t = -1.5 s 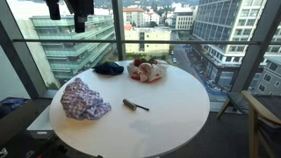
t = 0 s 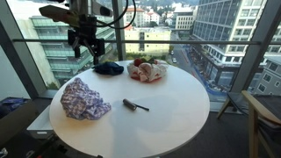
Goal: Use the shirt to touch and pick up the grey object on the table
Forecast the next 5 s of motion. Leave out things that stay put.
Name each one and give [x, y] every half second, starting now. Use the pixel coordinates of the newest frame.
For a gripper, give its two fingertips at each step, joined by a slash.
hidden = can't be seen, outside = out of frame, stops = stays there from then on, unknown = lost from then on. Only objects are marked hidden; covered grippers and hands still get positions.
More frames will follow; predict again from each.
gripper: [96, 65]/[79, 58] [81, 85]/[64, 81] [90, 92]/[73, 92] [94, 93]/[77, 95] [95, 94]/[78, 96] [91, 95]/[83, 96] [83, 93]/[81, 93] [95, 91]/[93, 91] [98, 89]/[91, 88] [91, 79]/[75, 77] [95, 87]/[79, 89]

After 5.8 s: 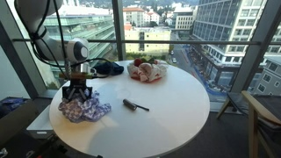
purple checkered shirt: [83, 108] [88, 108] [95, 108] [109, 98] [125, 91] [133, 98] [135, 102] stops
gripper: [85, 106]/[71, 106] [82, 105]/[78, 105] [89, 103]/[87, 103] [105, 88]/[103, 88] [125, 75]/[123, 75] [133, 82]/[129, 82] [125, 88]/[115, 85] [120, 77]/[108, 75] [119, 78]/[108, 76] [126, 80]/[113, 80] [139, 82]/[123, 85]

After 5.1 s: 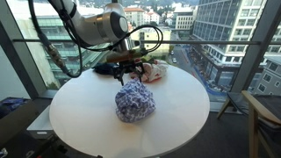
purple checkered shirt: [135, 102] [135, 102] [135, 102] [135, 104] [136, 105] [139, 105] [139, 103] [138, 99] [133, 91] [126, 78] [119, 66]
gripper: [140, 82]/[124, 85] [135, 86]/[120, 90] [136, 89]/[122, 95] [138, 96]/[124, 102] [140, 101]/[127, 106] [139, 104]/[130, 107] [138, 105]/[131, 107] [139, 98]/[131, 99] [136, 86]/[128, 87] [130, 72]/[122, 74] [123, 58]/[116, 60]

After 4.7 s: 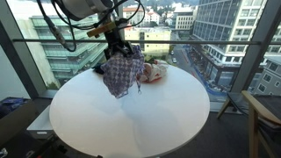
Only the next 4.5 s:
purple checkered shirt: [123, 71] [115, 61] [106, 51] [107, 62] [109, 72] [111, 83] [111, 90] [111, 97] stops
gripper: [127, 65]/[120, 67] [119, 52]/[112, 55] [111, 44]/[103, 46] [110, 48]/[103, 50] [111, 62]/[104, 63] [114, 78]/[107, 78] [111, 91]/[104, 91] [114, 95]/[104, 94] [113, 90]/[100, 89] [112, 81]/[100, 80]

